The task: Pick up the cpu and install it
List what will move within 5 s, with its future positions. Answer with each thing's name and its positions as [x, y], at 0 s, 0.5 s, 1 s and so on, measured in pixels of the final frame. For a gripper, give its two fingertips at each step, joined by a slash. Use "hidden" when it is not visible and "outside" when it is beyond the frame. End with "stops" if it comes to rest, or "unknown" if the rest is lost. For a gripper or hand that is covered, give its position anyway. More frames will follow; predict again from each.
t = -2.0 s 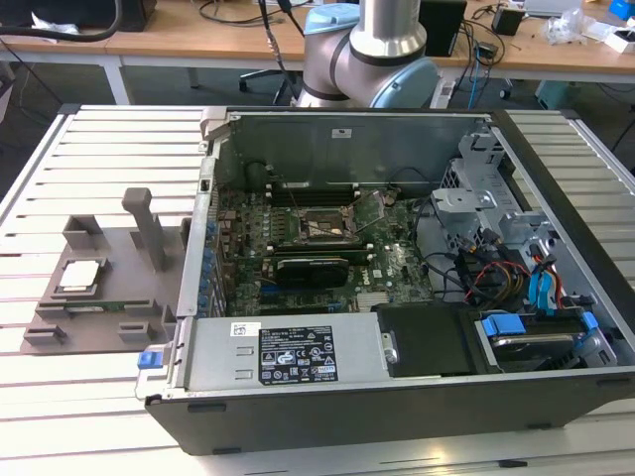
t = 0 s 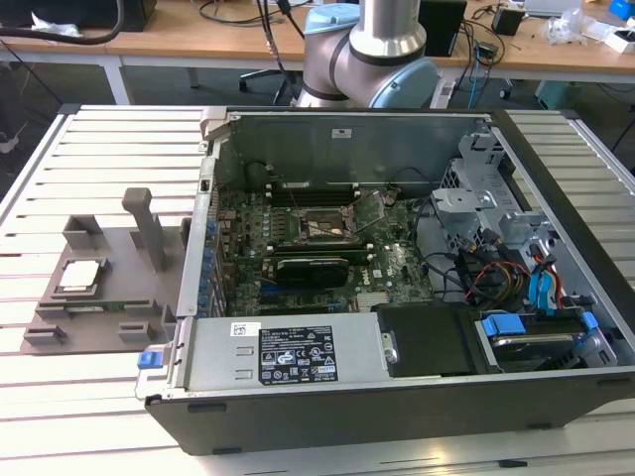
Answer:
gripper: [18, 173]/outside [21, 178]/outside [22, 180]/outside [25, 184]/outside [28, 188]/outside [31, 193]/outside [35, 195]/outside [39, 193]/outside [45, 187]/outside [50, 192]/[3, 191] [56, 201]/[10, 201]

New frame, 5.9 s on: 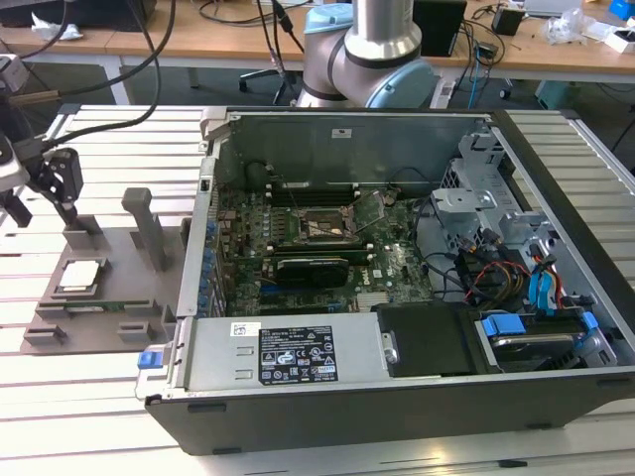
gripper: [71, 224]/[28, 226] [72, 226]/[29, 228] [73, 228]/[31, 230] [75, 230]/[33, 233] [76, 232]/[34, 235] [78, 235]/[36, 237] [79, 237]/[37, 239] [79, 238]/[38, 240] [81, 240]/[40, 243] [83, 244]/[42, 246] [83, 252]/[43, 255]

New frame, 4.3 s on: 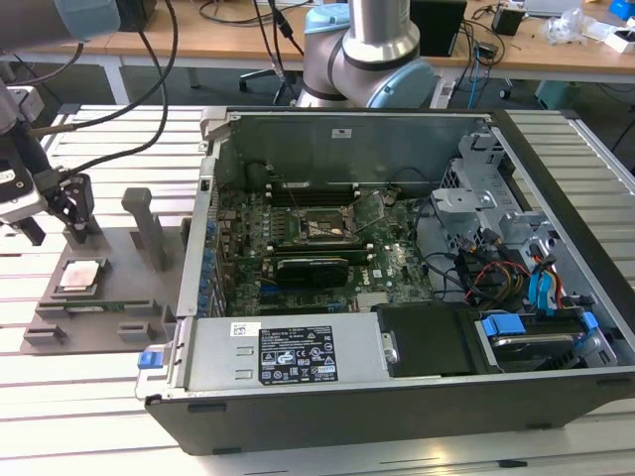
gripper: [82, 242]/[41, 244] [84, 247]/[43, 250] [84, 258]/[43, 261] [94, 264]/[53, 267] [96, 268]/[57, 271] [98, 273]/[59, 276] [100, 276]/[61, 279] stops

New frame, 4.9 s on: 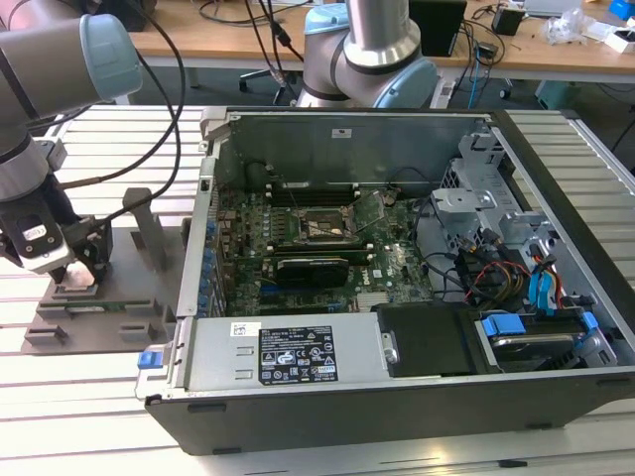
silver square CPU: [79, 275] [78, 272] [76, 270] [75, 268] [73, 266] [71, 263] [69, 260] [67, 257] [65, 255] [63, 253] [62, 251]
gripper: [101, 279]/[63, 282] [100, 280]/[65, 282] [100, 280]/[65, 282] [97, 275]/[62, 277] [94, 270]/[58, 272] [92, 267]/[56, 269] [91, 264]/[54, 267] [90, 262]/[53, 265] [89, 261]/[51, 263] [88, 259]/[50, 261] [86, 256]/[48, 259]

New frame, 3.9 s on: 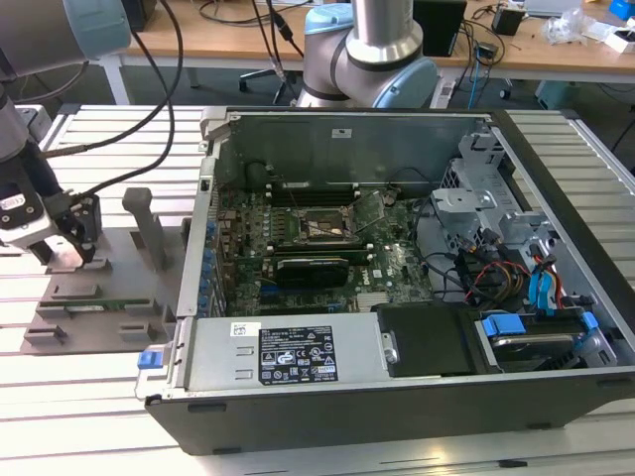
silver square CPU: [65, 256] [64, 254] [62, 251] [60, 249] [59, 247] [54, 241] [51, 237] [48, 233] [45, 229] [43, 225] [38, 220]
gripper: [89, 261]/[51, 263] [88, 259]/[50, 262] [87, 257]/[49, 260] [85, 255]/[47, 257] [83, 252]/[45, 254] [81, 248]/[42, 250] [78, 243]/[38, 245] [75, 238]/[34, 240] [73, 234]/[32, 236] [71, 231]/[30, 233] [68, 226]/[26, 228]

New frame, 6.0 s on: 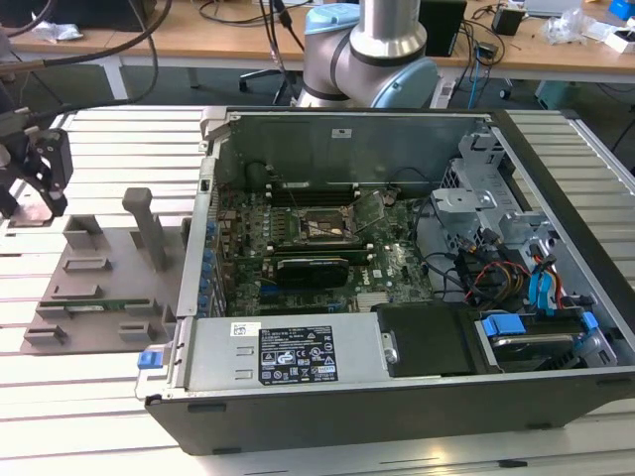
silver square CPU: [31, 208] [24, 200] [18, 190] [13, 181] [9, 177] [10, 175] [26, 175] [43, 174] [60, 174] [80, 174] [101, 174]
gripper: [61, 215]/[18, 217] [57, 207]/[12, 209] [51, 198]/[5, 200] [45, 188]/outside [42, 183]/outside [42, 183]/outside [58, 182]/[11, 184] [76, 182]/[30, 184] [94, 182]/[49, 184] [112, 182]/[67, 183] [130, 182]/[86, 183]

